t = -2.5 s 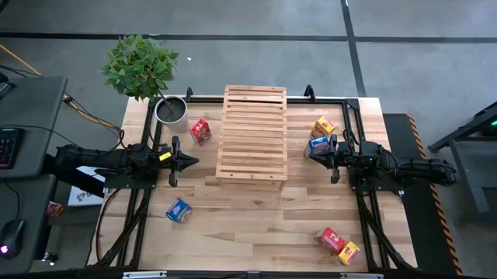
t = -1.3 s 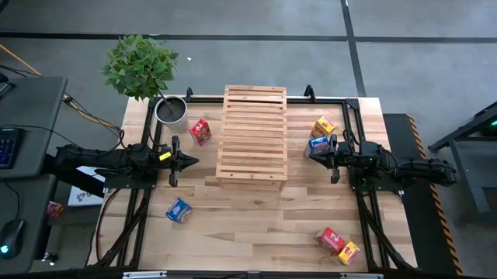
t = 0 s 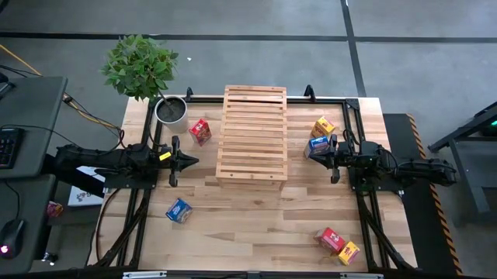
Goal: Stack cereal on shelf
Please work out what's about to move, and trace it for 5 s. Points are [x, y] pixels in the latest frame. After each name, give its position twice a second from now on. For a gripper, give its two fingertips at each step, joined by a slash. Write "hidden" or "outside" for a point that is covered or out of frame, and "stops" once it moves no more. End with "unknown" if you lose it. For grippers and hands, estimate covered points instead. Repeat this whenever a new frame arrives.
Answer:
blue cereal box: [317, 147] [317, 147] [317, 147] [317, 147] [317, 147] [317, 147] [317, 147] [312, 144] [299, 122] [288, 94] [284, 94]
robot's right gripper: [309, 156]/[309, 156] [331, 136]/[331, 136] [311, 134]/[318, 125] [312, 151]/[313, 136] [322, 152]/[320, 137] [321, 149]/[319, 136] [321, 150]/[319, 140] [327, 150]/[327, 145] [303, 121]/[306, 116] [288, 104]/[292, 102] [282, 98]/[287, 96]

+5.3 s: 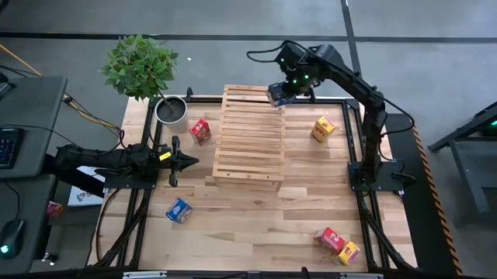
blue cereal box: [282, 94] [283, 91] [280, 96] [280, 96] [281, 94] [279, 98] [279, 99] [280, 102] [275, 115] [272, 139] [281, 145]
robot's right gripper: [284, 96]/[288, 94] [285, 94]/[290, 92] [282, 99]/[286, 97] [282, 98]/[287, 96] [283, 96]/[288, 94] [278, 102]/[286, 97] [279, 100]/[287, 96] [280, 103]/[283, 102] [277, 114]/[280, 113] [274, 139]/[276, 136] [288, 148]/[289, 144]

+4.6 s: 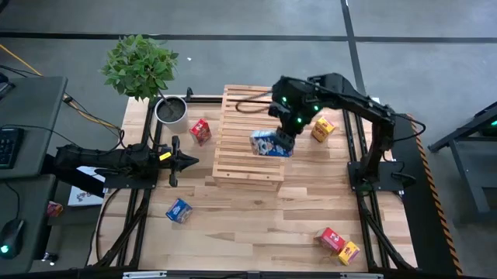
blue cereal box: [272, 144] [283, 146] [311, 161] [293, 168] [276, 175] [263, 176] [256, 175] [245, 162] [228, 143] [217, 135] [228, 134]
robot's left gripper: [199, 161]/[199, 161] [199, 161]/[199, 161] [197, 156]/[197, 157] [205, 157]/[202, 169] [236, 168]/[233, 186] [245, 162]/[245, 180] [246, 163]/[244, 181] [244, 165]/[244, 172] [214, 139]/[215, 146] [211, 138]/[210, 145] [225, 136]/[225, 143]
robot's right gripper: [276, 143]/[277, 141] [291, 148]/[292, 144] [318, 164]/[320, 160] [309, 173]/[310, 169] [282, 180]/[282, 176] [270, 176]/[271, 172] [259, 179]/[260, 175] [261, 179]/[262, 169] [279, 166]/[284, 155] [262, 149]/[263, 137] [235, 150]/[238, 133]

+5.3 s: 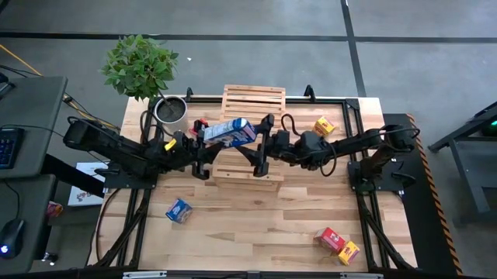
blue cereal box: [231, 134] [232, 135] [234, 137] [258, 112] [282, 87] [280, 81] [276, 88] hidden hidden hidden hidden
robot's left gripper: [224, 136]/[225, 143] [226, 136]/[227, 143] [226, 135]/[228, 145] [222, 136]/[223, 151] [208, 141]/[209, 155] [208, 138]/[210, 152] [207, 134]/[210, 147] stops
robot's right gripper: [236, 145]/[239, 127] [236, 143]/[238, 127] [236, 140]/[238, 131] [248, 125]/[251, 117] [279, 86]/[285, 82] [279, 78]/[286, 77] [275, 83]/[282, 83] [277, 89]/[284, 89] [276, 91]/[283, 90] [275, 91]/[282, 90] [272, 91]/[279, 91]

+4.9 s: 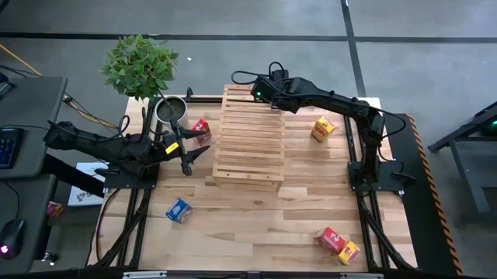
robot's right gripper: [272, 91]/[279, 91] [272, 92]/[279, 91] [269, 92]/[282, 91] [273, 95]/[285, 93] [274, 102]/[286, 98] [292, 107]/[301, 102] [293, 92]/[294, 92] [286, 97]/[286, 97] [283, 93]/[283, 93] [282, 100]/[282, 100] [282, 103]/[282, 103]

